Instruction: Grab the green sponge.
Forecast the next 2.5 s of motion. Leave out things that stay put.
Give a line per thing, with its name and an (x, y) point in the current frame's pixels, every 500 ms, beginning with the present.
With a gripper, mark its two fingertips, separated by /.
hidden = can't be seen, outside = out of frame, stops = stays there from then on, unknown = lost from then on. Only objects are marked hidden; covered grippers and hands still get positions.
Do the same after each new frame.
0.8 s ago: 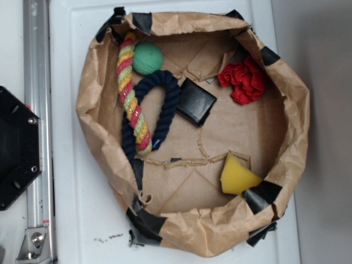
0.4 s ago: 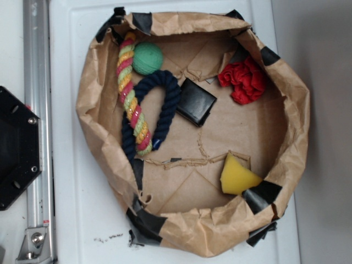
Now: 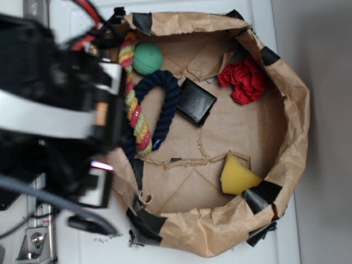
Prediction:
robot's right gripper: (119, 99)/(109, 175) (209, 106)/(192, 165) (234, 121)/(208, 169) (246, 156)/(220, 203) (247, 157)/(236, 199) (221, 137)/(216, 167)

